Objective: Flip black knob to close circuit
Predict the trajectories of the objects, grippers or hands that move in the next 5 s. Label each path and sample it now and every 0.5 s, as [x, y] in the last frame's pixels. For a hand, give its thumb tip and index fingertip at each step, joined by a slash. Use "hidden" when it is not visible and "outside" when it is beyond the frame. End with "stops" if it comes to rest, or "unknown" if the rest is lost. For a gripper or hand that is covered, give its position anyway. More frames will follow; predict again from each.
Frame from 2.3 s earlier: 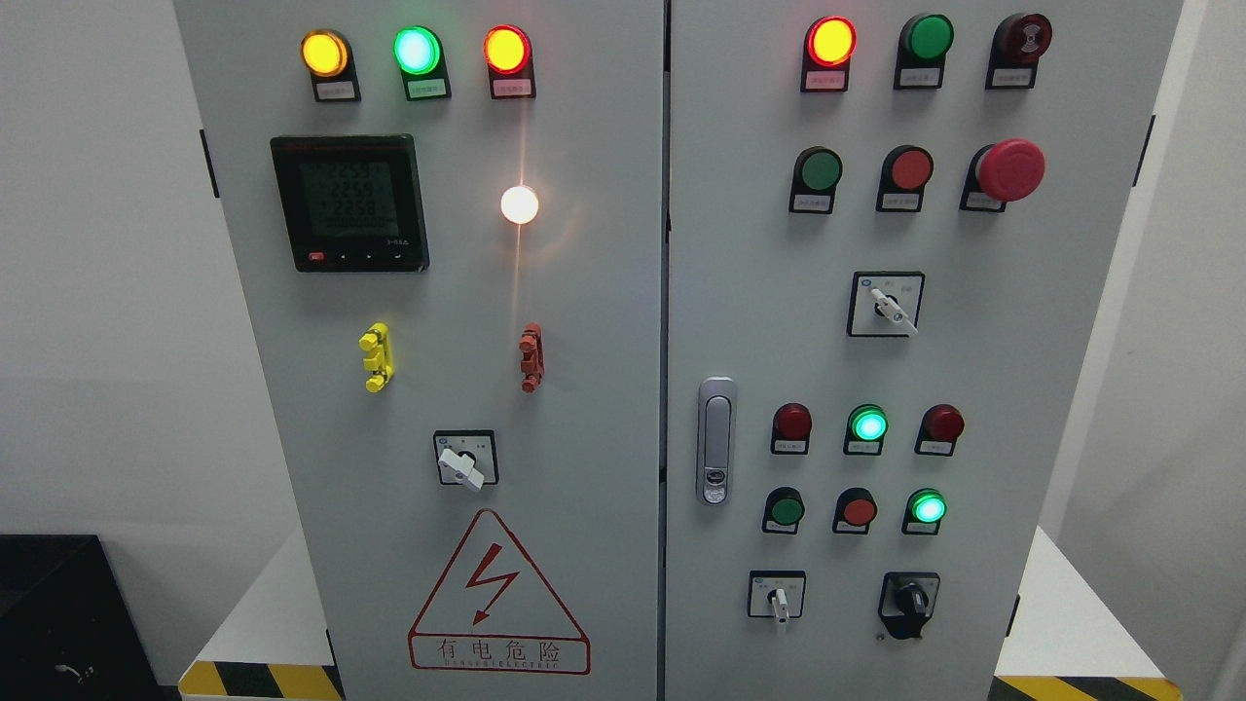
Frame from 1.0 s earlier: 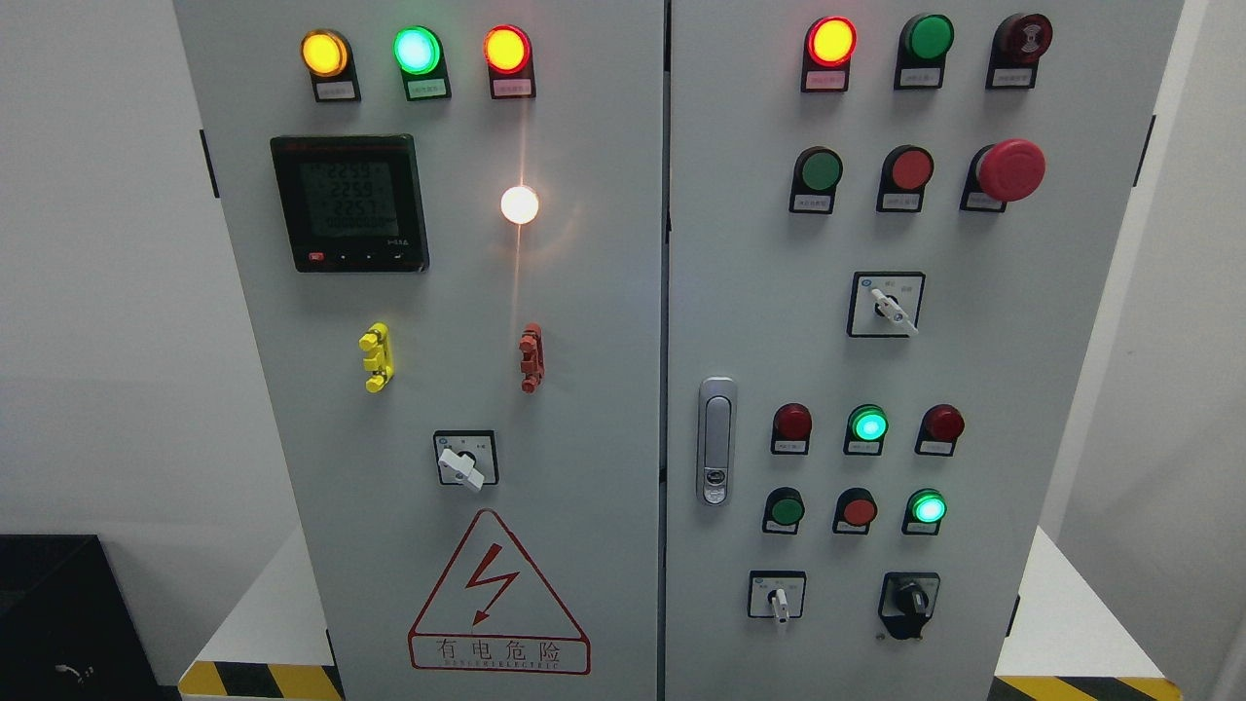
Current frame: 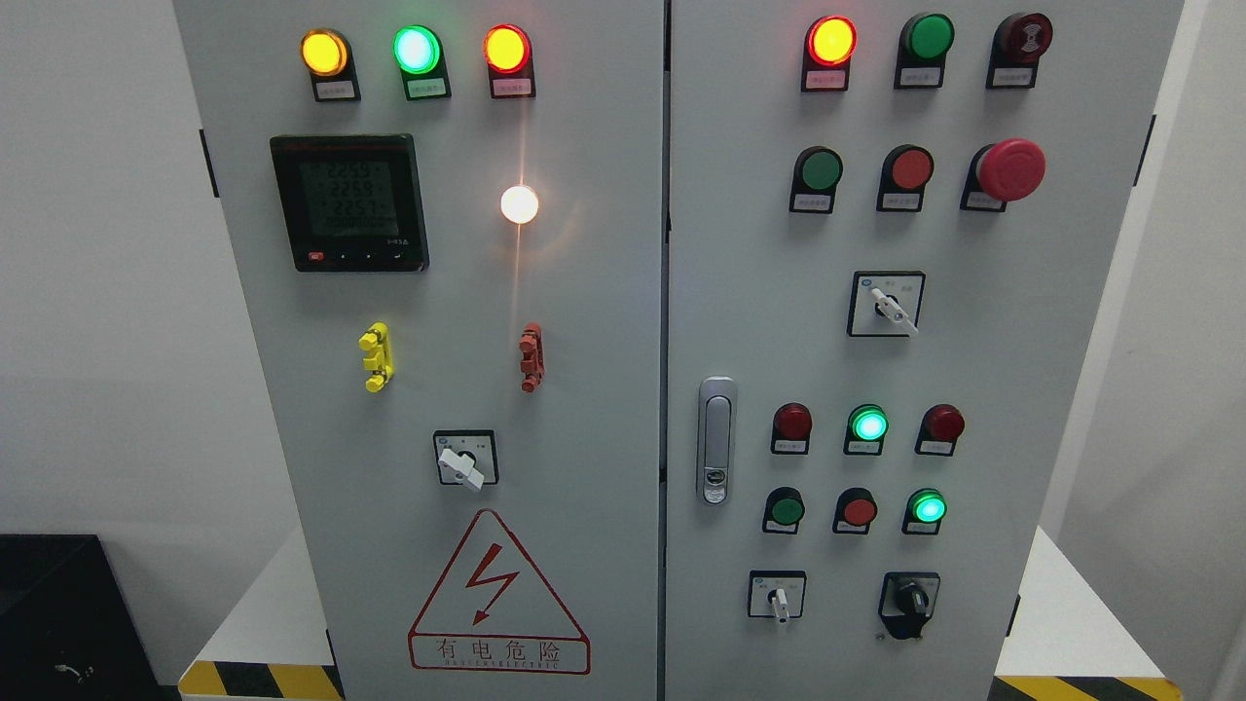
right robot hand: outside outside outside outside outside outside outside [857, 695]/[933, 689] [862, 670]/[938, 667] [868, 644]/[944, 644] [875, 636]/[950, 637]

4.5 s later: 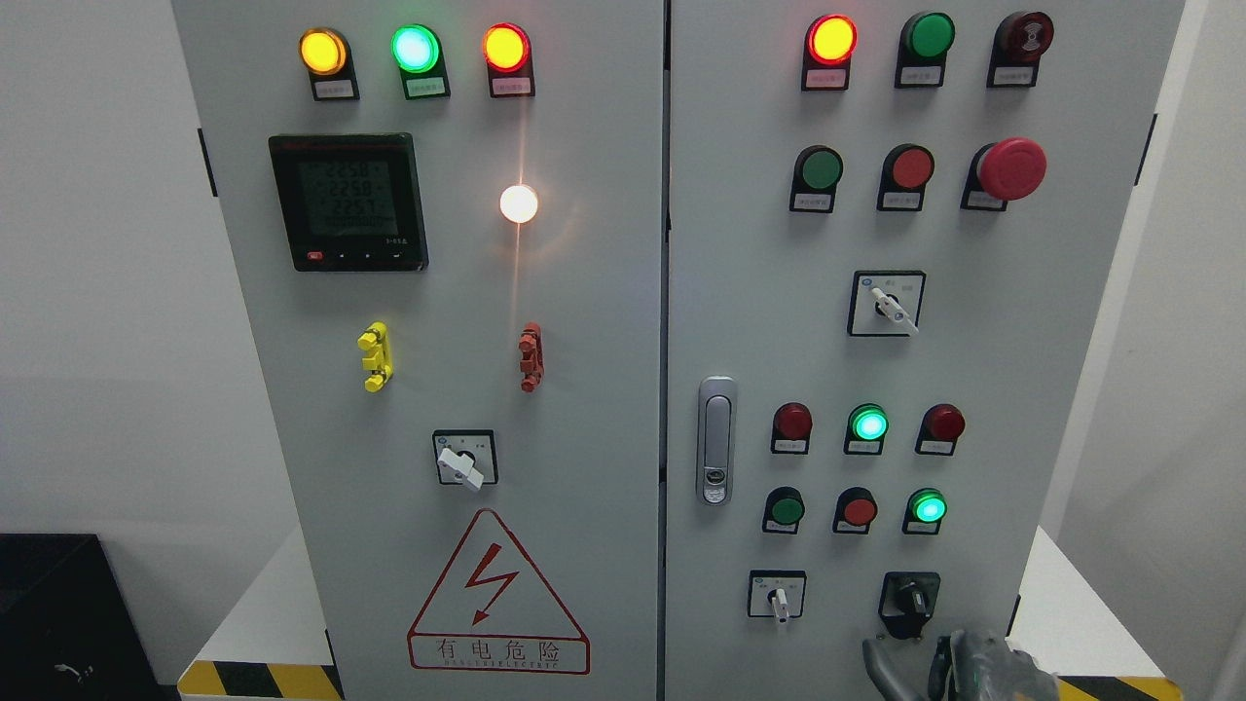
right robot hand: [868, 644]/[944, 644] [875, 636]/[950, 637] [881, 628]/[956, 630] [889, 626]/[964, 627] [897, 626]/[973, 627] [905, 627]/[983, 627] [914, 627]/[992, 627] stops

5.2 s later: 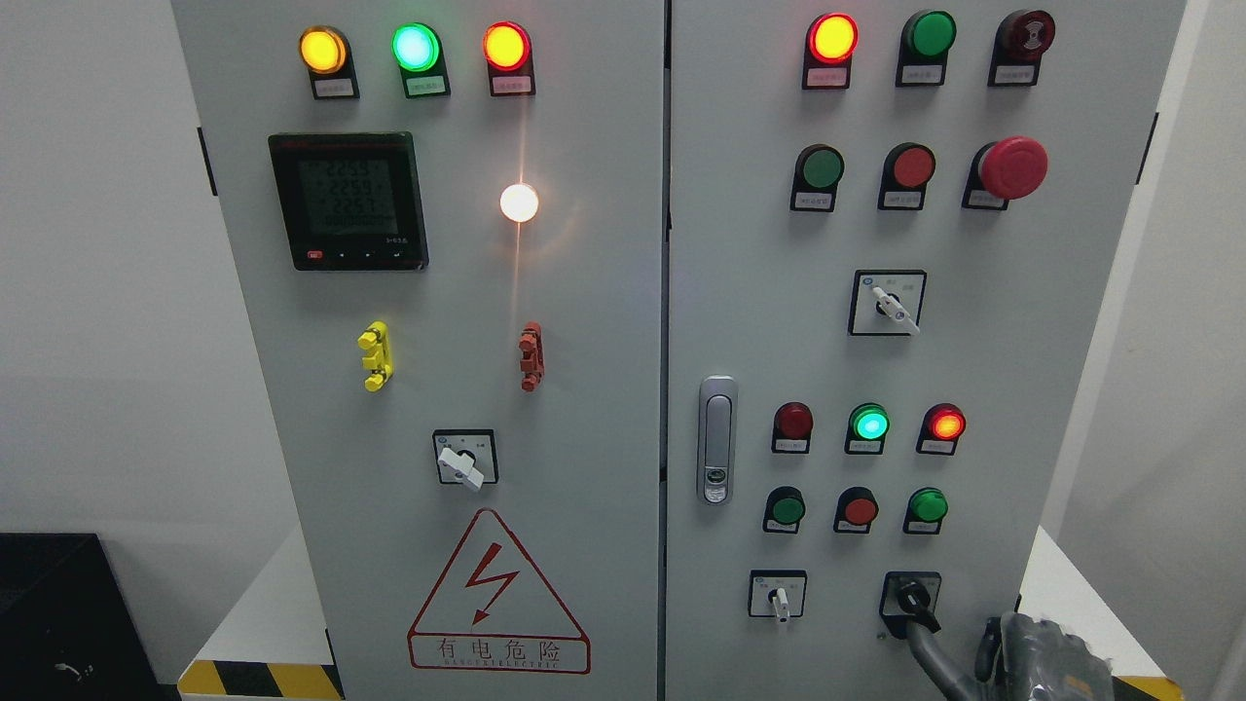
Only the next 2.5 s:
right robot hand: [915, 627]/[993, 625] [899, 629]/[975, 629] [890, 656]/[966, 652] [884, 689]/[960, 682] outside outside

